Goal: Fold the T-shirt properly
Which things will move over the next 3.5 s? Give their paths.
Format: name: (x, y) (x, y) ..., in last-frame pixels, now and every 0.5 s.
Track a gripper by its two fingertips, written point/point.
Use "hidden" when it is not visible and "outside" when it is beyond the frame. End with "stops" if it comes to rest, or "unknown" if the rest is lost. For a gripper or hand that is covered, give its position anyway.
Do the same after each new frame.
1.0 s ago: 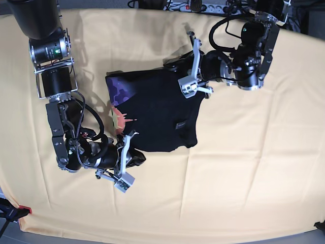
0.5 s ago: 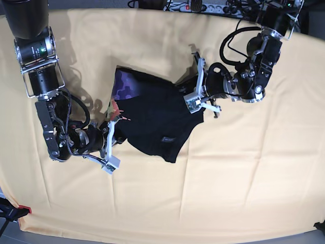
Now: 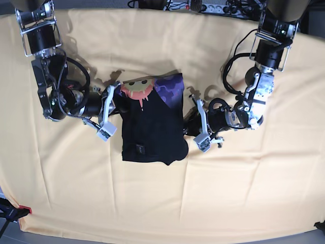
robot's left gripper: (178, 134)/(178, 133) (181, 127)/(181, 127) (202, 110)/(202, 109) (223, 38)/(223, 37) outside outside (211, 5)/(210, 5) outside
robot's right gripper: (134, 102)/(133, 103) (110, 130)/(109, 130) (60, 100)/(60, 100) (48, 40)/(47, 41) outside outside outside outside

